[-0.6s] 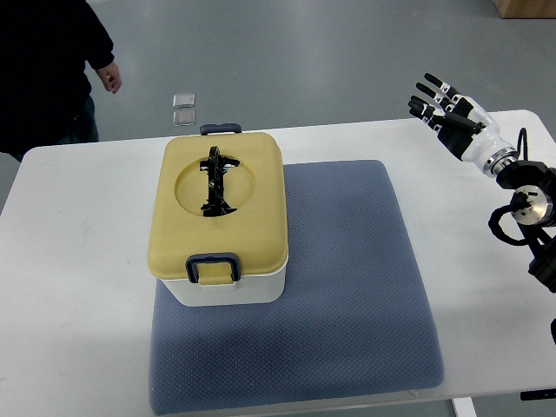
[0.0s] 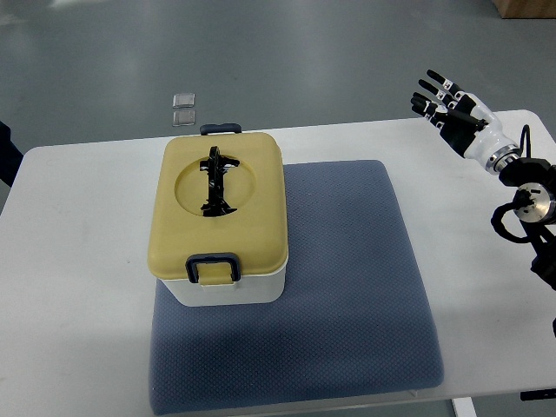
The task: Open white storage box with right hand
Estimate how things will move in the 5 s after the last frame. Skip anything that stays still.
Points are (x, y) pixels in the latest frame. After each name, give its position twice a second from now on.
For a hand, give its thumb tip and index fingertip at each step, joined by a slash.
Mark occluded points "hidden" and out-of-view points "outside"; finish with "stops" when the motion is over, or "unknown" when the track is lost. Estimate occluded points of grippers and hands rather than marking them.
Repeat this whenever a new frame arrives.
white and black robot hand: (436, 116)/(428, 73) (436, 111)/(426, 66) (436, 106)/(424, 59) (436, 102)/(422, 52) (367, 112)/(337, 51) (298, 123)/(253, 50) (250, 142)/(186, 75) (241, 163)/(168, 129) (240, 165)/(181, 159) (241, 171)/(191, 172) (240, 178)/(203, 181)

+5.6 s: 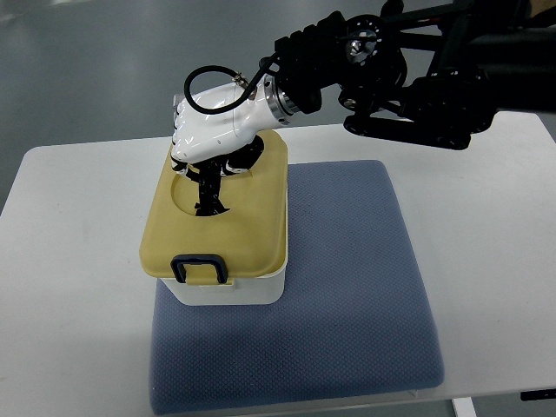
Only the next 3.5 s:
yellow box lid with black handle: (216, 202) (210, 178) (279, 153) (354, 141) (373, 180) (365, 217) (361, 233) (361, 233)
white and black robot hand: (222, 172)/(193, 177) (222, 138)/(191, 142) (297, 113)/(270, 116) (376, 104)/(354, 105) (394, 147)/(373, 144) (386, 188)/(359, 179) (388, 209)/(339, 187) (396, 140)/(359, 103)

